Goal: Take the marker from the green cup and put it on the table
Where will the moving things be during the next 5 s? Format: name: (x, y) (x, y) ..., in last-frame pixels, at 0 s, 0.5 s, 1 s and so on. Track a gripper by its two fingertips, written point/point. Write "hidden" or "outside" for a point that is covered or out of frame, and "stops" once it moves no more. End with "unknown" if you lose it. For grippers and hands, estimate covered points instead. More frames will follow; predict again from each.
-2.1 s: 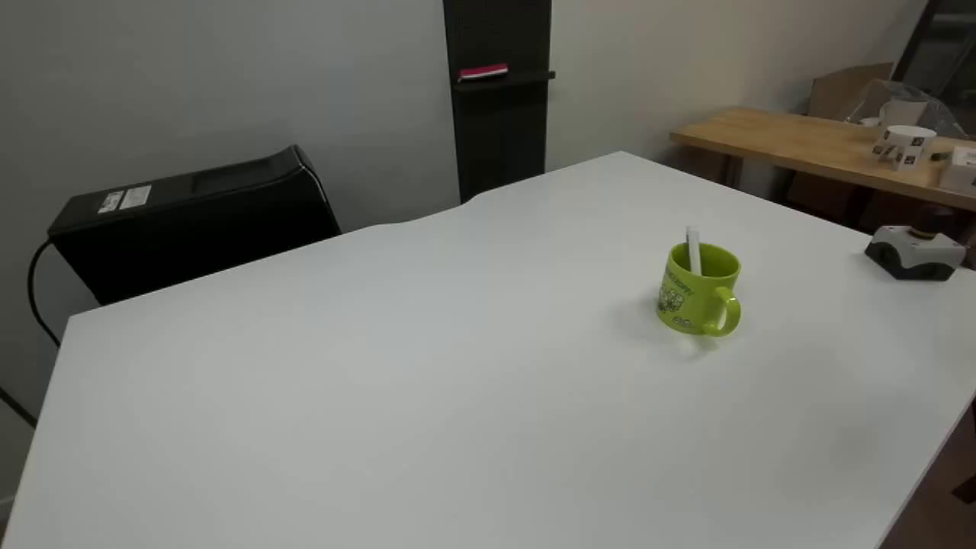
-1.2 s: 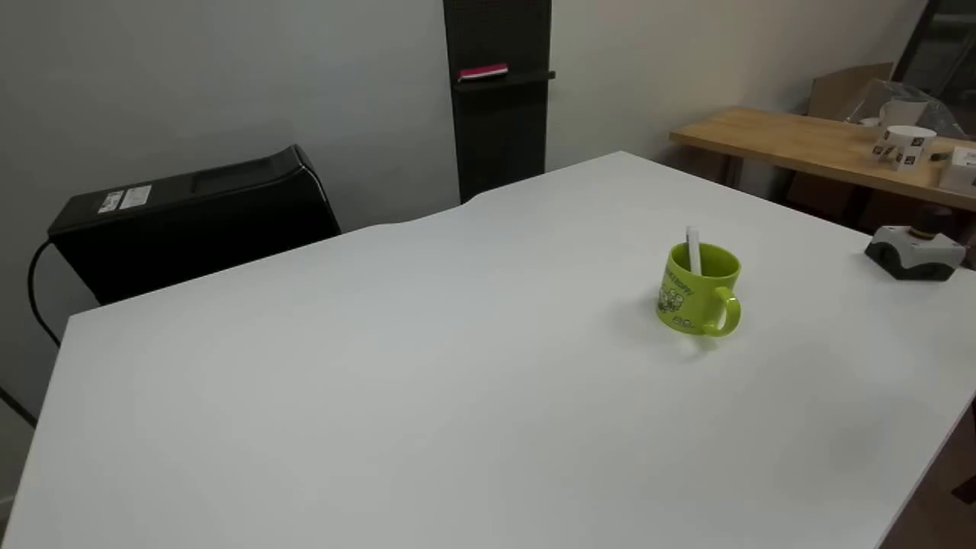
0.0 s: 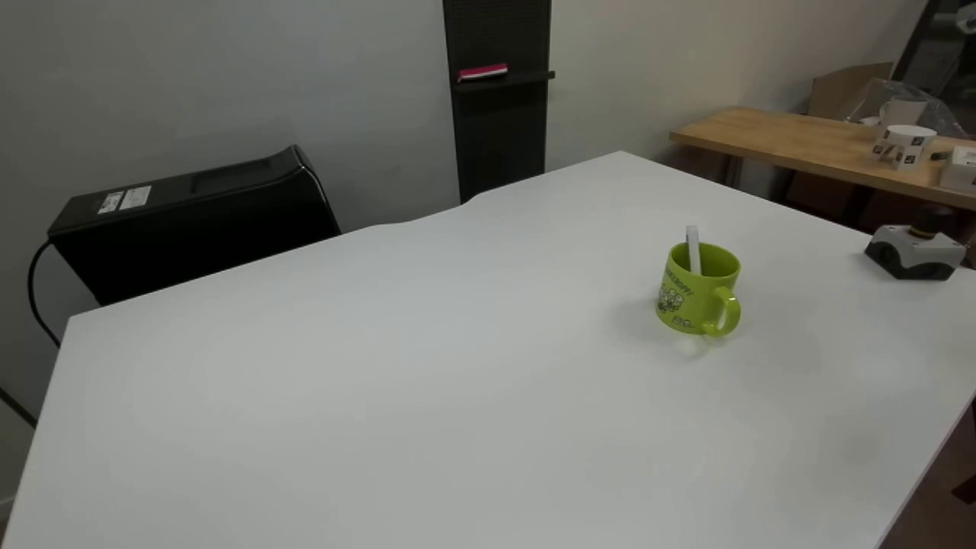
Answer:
gripper: outside (943, 133)/(842, 124) (856, 153)/(771, 149) (819, 196)/(741, 196) (789, 202)/(717, 203) (776, 197)/(705, 198) (777, 202)/(706, 203) (764, 231)/(696, 233) (743, 242)/(678, 246) (735, 240)/(673, 245) (719, 243)/(689, 246)

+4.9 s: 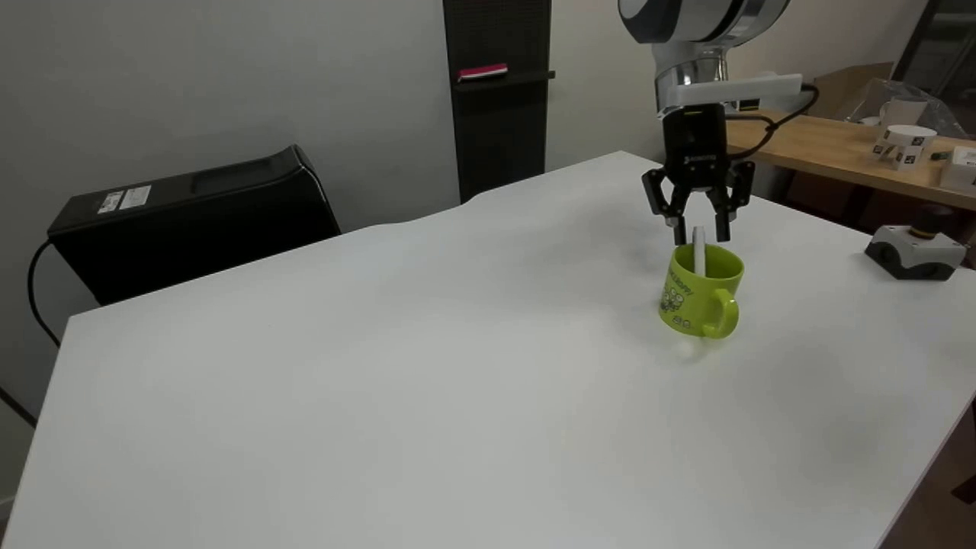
white marker with blue cap: (700, 273) (711, 273) (700, 247) (688, 219) (669, 185) (629, 162) (588, 203) (553, 219) (541, 217) (546, 245) (547, 267)
gripper: (723, 243)/(684, 246) (713, 243)/(701, 245) (705, 215)/(692, 216) (688, 187)/(676, 188) (674, 152)/(661, 154) (631, 123)/(619, 124) (594, 180)/(583, 181) (559, 198)/(549, 199) (552, 202)/(542, 203) (556, 242)/(545, 243) (596, 277)/(555, 283)

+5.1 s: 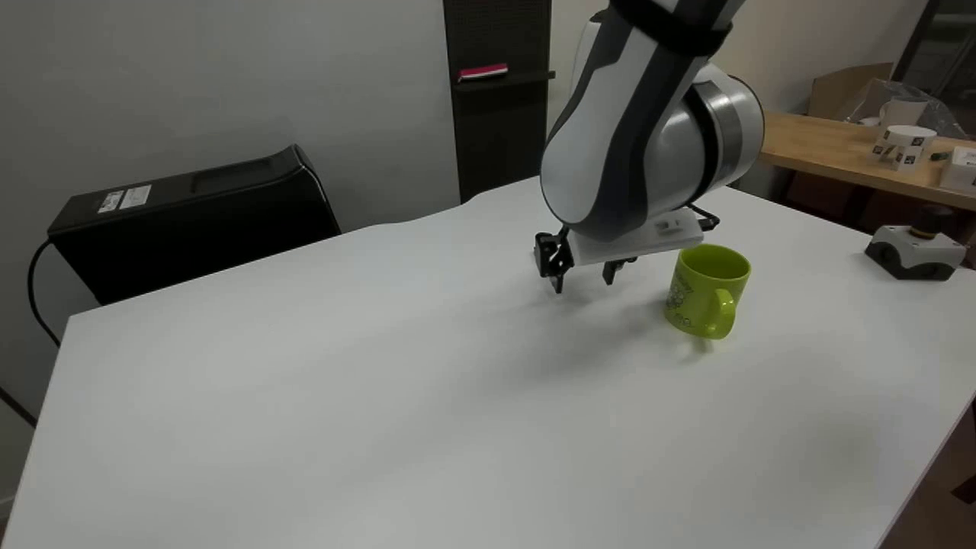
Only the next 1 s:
gripper: (605, 281)/(559, 289) (650, 250)/(590, 265) (660, 228)/(599, 251)

